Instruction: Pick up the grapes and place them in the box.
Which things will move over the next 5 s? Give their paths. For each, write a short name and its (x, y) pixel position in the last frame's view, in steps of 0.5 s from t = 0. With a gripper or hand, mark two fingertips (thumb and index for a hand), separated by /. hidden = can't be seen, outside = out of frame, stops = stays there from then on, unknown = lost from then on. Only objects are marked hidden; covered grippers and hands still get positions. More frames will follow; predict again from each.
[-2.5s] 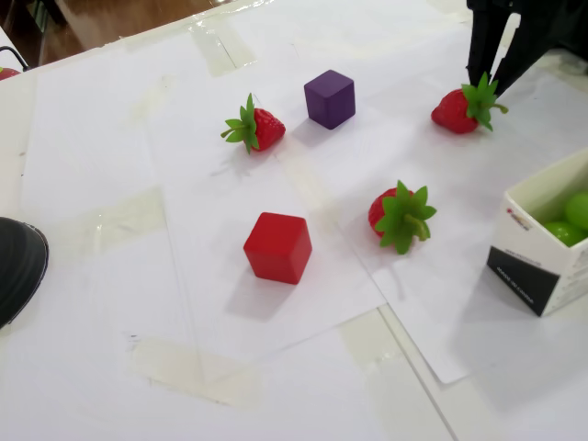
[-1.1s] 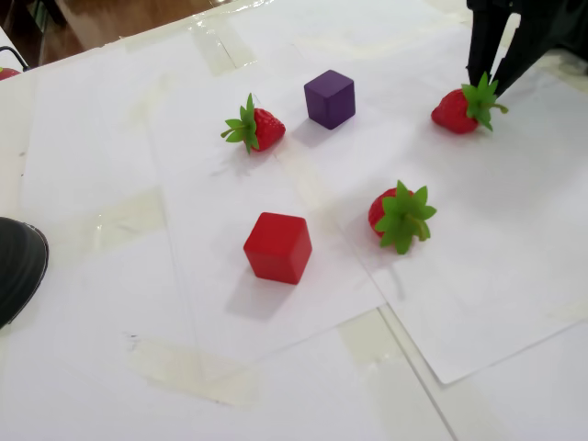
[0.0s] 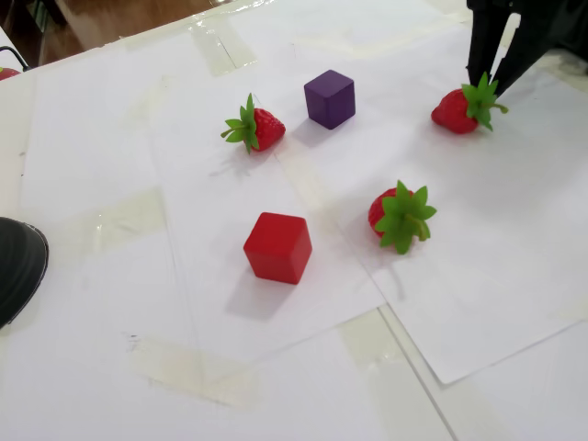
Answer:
green grape: hidden hidden hidden hidden hidden hidden (353, 170) (350, 186) (349, 196) stops
green grape: hidden hidden hidden hidden hidden hidden hidden hidden (371, 153) (363, 158) (352, 164)
human hand: outside outside outside outside outside outside (372, 181)/(332, 178) (383, 165)/(351, 153) (388, 149)/(362, 147) outside outside

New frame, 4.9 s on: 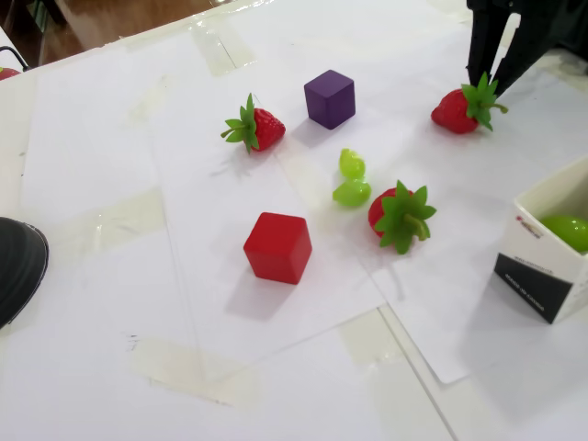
green grape: (352, 164) (351, 164) (350, 165) (348, 166) (347, 166) (347, 166) (347, 166) (347, 166) (350, 166) (426, 116) (519, 55)
black robot gripper: (476, 94)/(484, 100) (470, 65)/(477, 71) (464, 36)/(469, 43) (429, 46)/(434, 54) (374, 84)/(381, 91) (349, 126)/(385, 128) (331, 154)/(381, 154) (320, 170)/(371, 170) (333, 170)/(365, 171) (409, 122)/(440, 126) (501, 63)/(534, 69)

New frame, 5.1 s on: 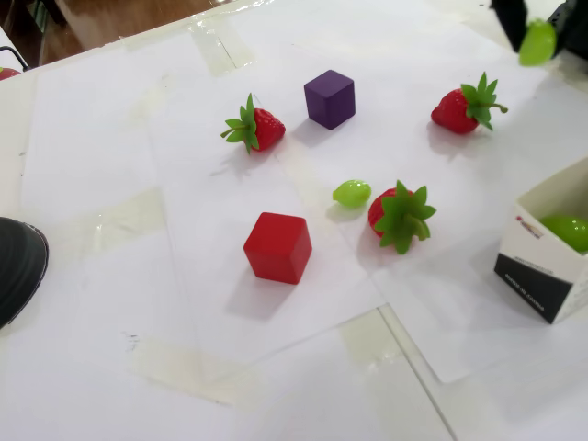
green grape: (352, 194) (352, 194) (352, 194) (352, 194) (352, 194) (352, 194) (352, 194) (352, 194) (350, 197) (347, 177) (418, 82)
green grape: (537, 43) hidden hidden (576, 230) stops
black robot gripper: (519, 51)/(553, 58) outside outside (464, 127)/(542, 159) (355, 94)/(426, 131) (330, 124)/(386, 160) (326, 170)/(365, 203) (330, 184)/(362, 211) (340, 190)/(358, 211) (338, 170)/(354, 189) (405, 79)/(432, 92)

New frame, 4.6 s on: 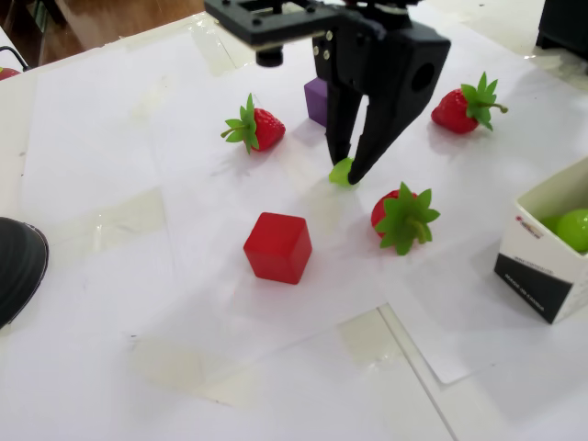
green grape: (346, 172) (436, 60) hidden hidden hidden hidden (568, 195) stops
black robot gripper: (337, 165)/(353, 184) (422, 58)/(452, 69) outside (585, 140)/(586, 161) (549, 124)/(564, 144) (489, 97)/(524, 115) (429, 70)/(485, 87) (404, 63)/(423, 74) (436, 88)/(441, 93) (455, 94)/(461, 99) (469, 91)/(476, 97)

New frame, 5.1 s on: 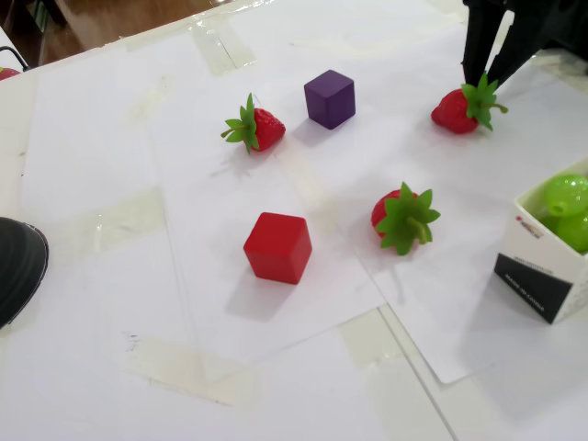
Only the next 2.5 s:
red toy strawberry: (257, 128) (257, 128) (258, 115) (264, 67) (275, 72) (276, 73)
red toy strawberry: (403, 218) (403, 218) (403, 218) (403, 218) (372, 198) (247, 118)
human hand: outside outside (322, 17)/(301, 21) (307, 103)/(281, 115) (402, 203)/(371, 236) (274, 117)/(225, 135)

